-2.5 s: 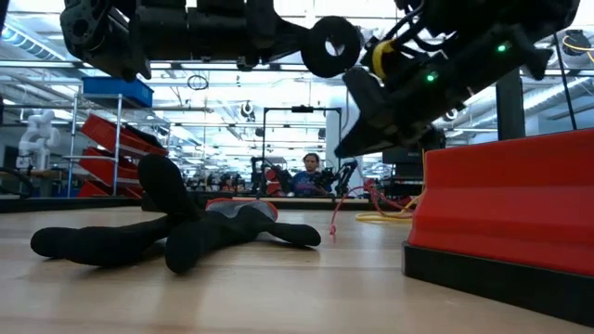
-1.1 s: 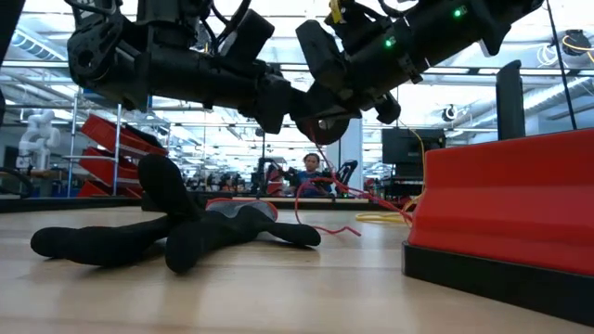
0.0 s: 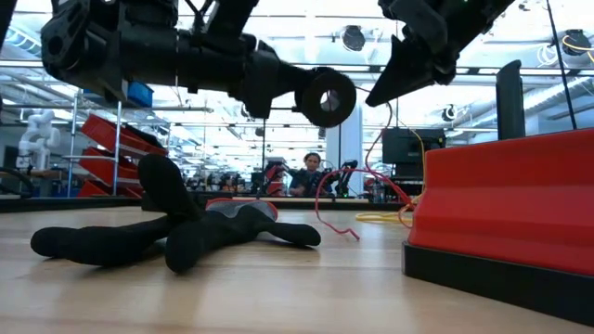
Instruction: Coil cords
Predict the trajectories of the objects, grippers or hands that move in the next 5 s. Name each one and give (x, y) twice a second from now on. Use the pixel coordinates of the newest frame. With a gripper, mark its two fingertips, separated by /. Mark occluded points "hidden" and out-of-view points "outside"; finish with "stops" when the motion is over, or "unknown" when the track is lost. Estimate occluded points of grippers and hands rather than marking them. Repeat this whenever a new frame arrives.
black spool: (326, 96) (328, 71) (328, 48) (324, 28) stops
red cord: (369, 176) (367, 170) (364, 162) (367, 151) (354, 151) (354, 152) (358, 155) (359, 154) (395, 131) (414, 125) (427, 125)
robot's left gripper: (316, 78)/(316, 78) (317, 49)/(317, 49) (314, 33)/(314, 33) (309, 14)/(309, 14) stops
robot's right gripper: (371, 104)/(371, 104) (372, 112)/(373, 112) (358, 152)/(359, 151) (363, 155)/(365, 154) (423, 166)/(424, 164) (344, 103)/(345, 101) (338, 145)/(340, 136) (346, 158)/(348, 149) (397, 160)/(400, 153) (452, 134)/(455, 129) (496, 151)/(499, 146)

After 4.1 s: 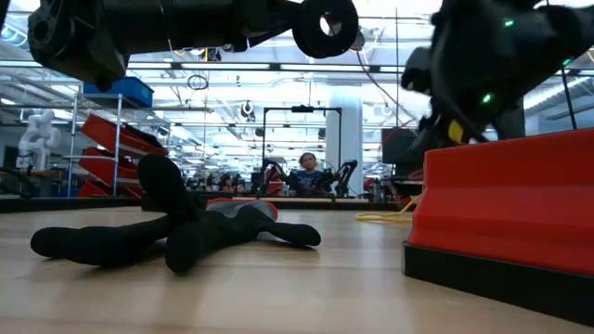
black spool: (325, 26) (325, 26) (326, 26) (327, 27) (327, 27) (327, 27) (327, 29) (328, 31) (328, 32) (328, 33) (328, 40)
red cord: (404, 125) (416, 125) (429, 125) (381, 158) (369, 166) (368, 165) (367, 166) (366, 167) (355, 171) (345, 175) (332, 171)
robot's left gripper: (310, 10)/(310, 10) (311, 10)/(311, 10) (311, 10)/(311, 10) (311, 11)/(311, 11) (311, 11)/(311, 11) (311, 11)/(311, 11) (311, 11)/(311, 11) (312, 15)/(312, 15) (313, 15)/(313, 15) (313, 15)/(313, 15) (315, 28)/(315, 28)
robot's right gripper: (412, 152)/(415, 145) (463, 139)/(466, 134) (502, 155)/(505, 150) (475, 139)/(477, 137) (406, 121)/(410, 119) (370, 139)/(373, 137) (367, 144)/(370, 143) (385, 133)/(388, 132) (372, 156)/(374, 154) (364, 149)/(364, 149) (309, 131)/(309, 131)

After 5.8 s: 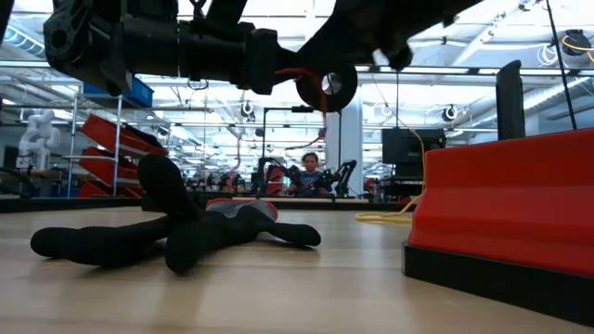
black spool: (327, 83) (327, 80) (326, 74) (329, 75) (329, 77) (328, 67) (331, 29) (336, 18) (340, 42) (339, 66) (339, 74)
red cord: (292, 116) (305, 123) (318, 148) (340, 140) (373, 134) (400, 133) (398, 130) (330, 131) (311, 125) (318, 114) (365, 120)
robot's left gripper: (316, 64)/(316, 64) (316, 62)/(316, 62) (317, 57)/(317, 57) (316, 52)/(316, 52) (318, 59)/(318, 59) (316, 57)/(316, 57) (317, 17)/(317, 17) (321, 4)/(321, 4) (326, 30)/(326, 30) (329, 49)/(329, 49) (327, 63)/(327, 63)
robot's right gripper: (300, 61)/(300, 61) (317, 77)/(317, 77) (322, 133)/(322, 133) (338, 150)/(338, 150) (373, 105)/(373, 105) (405, 103)/(405, 103) (400, 101)/(400, 101) (337, 109)/(337, 109) (309, 93)/(309, 93) (296, 66)/(296, 66) (343, 64)/(343, 64)

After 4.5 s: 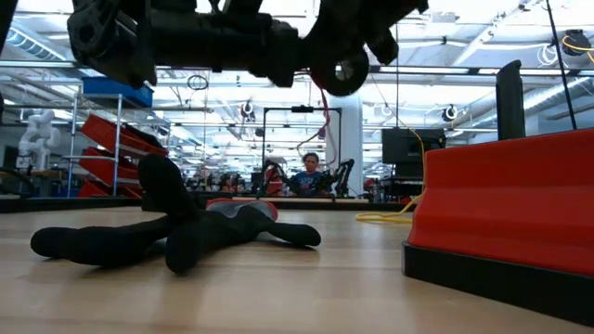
black spool: (339, 66) (339, 74) (339, 82) (342, 65) (348, 13) hidden (335, 1) stops
red cord: (318, 114) (365, 120) (408, 126) (413, 122) (409, 129) (424, 130) (455, 83) (501, 45) hidden (381, 152) (377, 153)
robot's left gripper: (329, 49)/(329, 49) (327, 63)/(327, 63) (329, 62)/(329, 62) (330, 43)/(330, 43) outside outside outside outside stops
robot's right gripper: (296, 66)/(296, 66) (343, 64)/(343, 64) (397, 78)/(397, 78) (404, 81)/(404, 81) (421, 93)/(421, 92) (440, 136)/(441, 134) (495, 179)/(494, 177) outside outside outside outside

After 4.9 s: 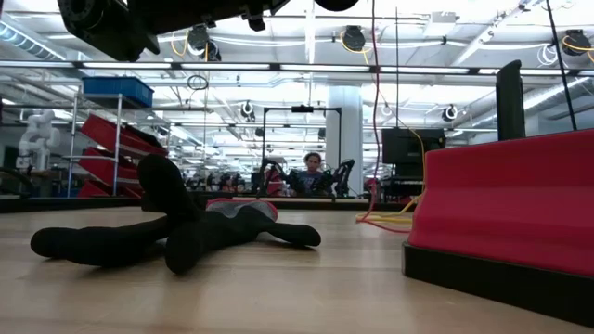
black spool: (336, 3) (337, 4) (337, 4) (337, 4) (337, 4) (338, 7) (341, 27) (344, 46) (344, 45) (344, 26) (344, 13)
red cord: (377, 153) (379, 153) (379, 153) (378, 152) (377, 152) (367, 159) (341, 183) (336, 188) (337, 189) (350, 180) (352, 175)
robot's left gripper: outside outside outside outside outside outside (329, 20)/(329, 20) (332, 34)/(332, 34) (333, 37)/(333, 37) (333, 10)/(333, 10) outside
robot's right gripper: outside (437, 95)/(437, 95) (388, 114)/(391, 113) (375, 112)/(378, 111) (373, 113)/(374, 113) (349, 107)/(349, 107) (312, 113)/(312, 113) (309, 99)/(309, 99) (327, 124)/(327, 124) (348, 150)/(348, 150) (328, 147)/(328, 147)

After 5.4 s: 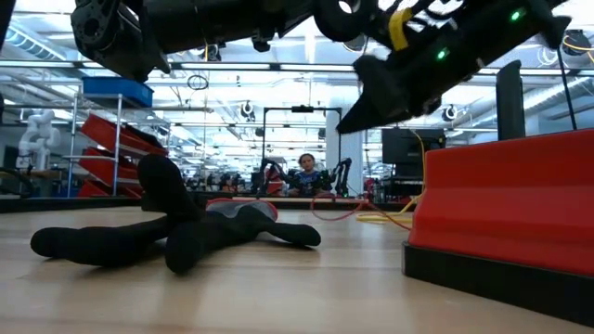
black spool: (345, 12) (344, 17) (339, 24) (335, 30) (335, 30) (336, 31) (336, 32) (335, 36) (336, 48) (337, 65) (336, 77)
red cord: (358, 172) (367, 170) (370, 169) (372, 168) (373, 168) (374, 169) (367, 173) (353, 180) (334, 185) (329, 192) (329, 194)
robot's left gripper: outside outside (327, 18)/(327, 18) (324, 16)/(324, 16) (323, 14)/(323, 14) (324, 16)/(324, 16) (324, 16)/(324, 16) (325, 23)/(325, 23) (327, 29)/(327, 29) (333, 44)/(333, 44) (333, 69)/(333, 69)
robot's right gripper: (340, 130)/(345, 129) (357, 98)/(361, 98) (358, 96)/(363, 96) (367, 100)/(372, 99) (357, 117)/(362, 116) (361, 109)/(366, 108) (358, 115)/(358, 115) (329, 118)/(329, 118) (321, 114)/(321, 114) (307, 110)/(307, 110) (300, 110)/(300, 110)

